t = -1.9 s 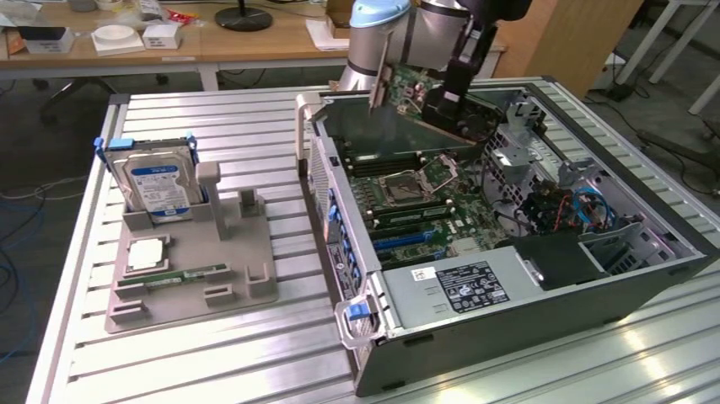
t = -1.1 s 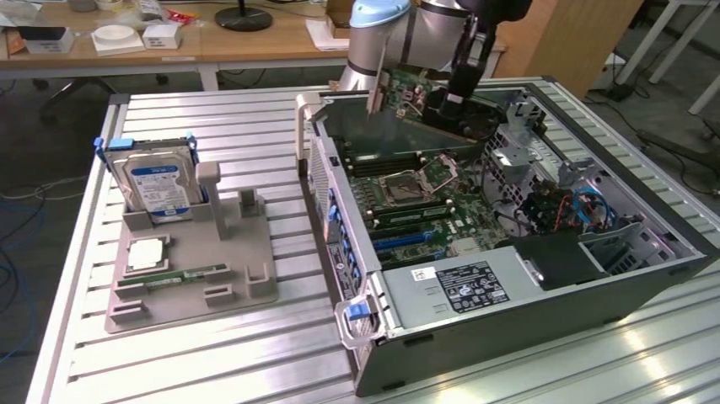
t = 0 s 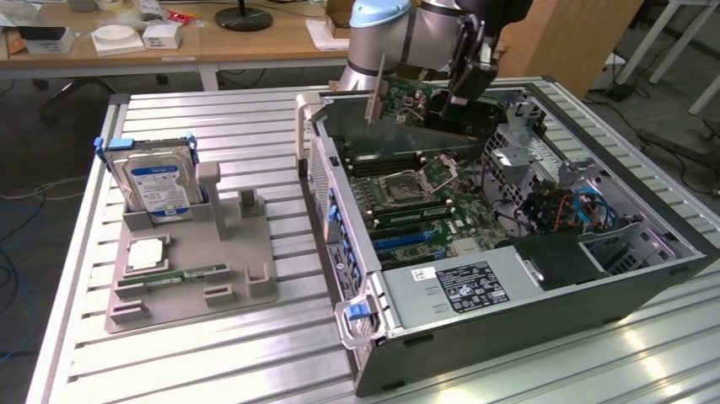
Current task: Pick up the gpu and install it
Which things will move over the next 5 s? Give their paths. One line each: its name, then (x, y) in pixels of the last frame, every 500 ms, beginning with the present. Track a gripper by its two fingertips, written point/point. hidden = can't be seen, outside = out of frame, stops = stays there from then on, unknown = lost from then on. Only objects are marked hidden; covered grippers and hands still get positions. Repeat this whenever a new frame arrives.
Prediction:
graphics card: (436, 109) (437, 110) (438, 110) (439, 111) (442, 113) (446, 114) (446, 118) (447, 122) (444, 129) (441, 136) (437, 142)
gripper: (447, 112)/(448, 120) (447, 113)/(449, 120) (447, 113)/(450, 121) (449, 113)/(452, 121) (453, 114)/(457, 122) (453, 116)/(457, 124) (451, 118)/(456, 126) (451, 122)/(456, 130) (450, 129)/(455, 137) (448, 135)/(453, 143) (446, 140)/(451, 149)

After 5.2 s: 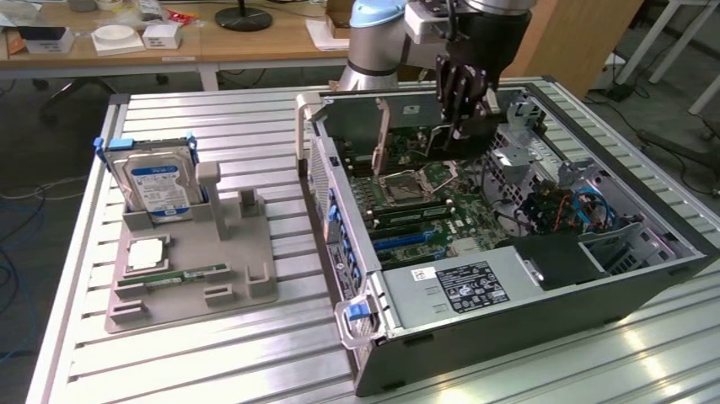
graphics card: (435, 145) (433, 147) (431, 150) (429, 152) (428, 155) (429, 159) (430, 163) (425, 166) (426, 171) (425, 176) (423, 181)
gripper: (445, 143)/(450, 151) (442, 146)/(447, 154) (441, 148)/(446, 156) (437, 151)/(442, 159) (437, 154)/(442, 162) (440, 159)/(445, 167) (440, 161)/(445, 169) (435, 163)/(440, 172) (437, 169)/(442, 178) (436, 173)/(441, 182) (434, 178)/(439, 187)

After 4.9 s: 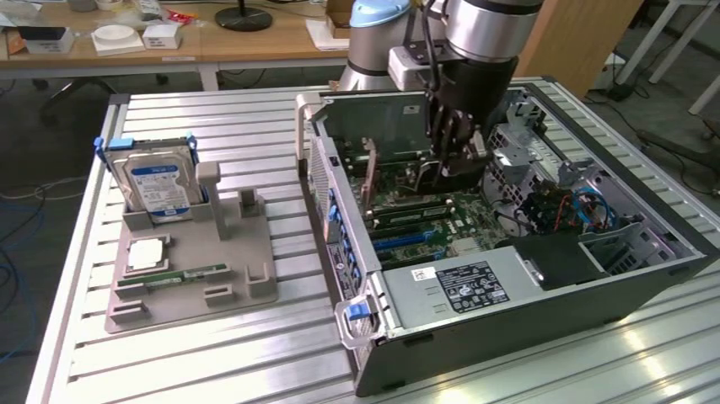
graphics card: (423, 180) (421, 185) (419, 188) (417, 191) (417, 194) (415, 197) (415, 199) (415, 200) (414, 204) stops
gripper: (434, 177)/(439, 186) (432, 182)/(437, 191) (429, 186)/(433, 194) (428, 188)/(432, 197) (427, 192)/(431, 201) (426, 195)/(430, 204) (425, 197)/(430, 206) (424, 199)/(428, 208) (423, 202)/(427, 211) (422, 205)/(426, 214) (421, 207)/(425, 216)

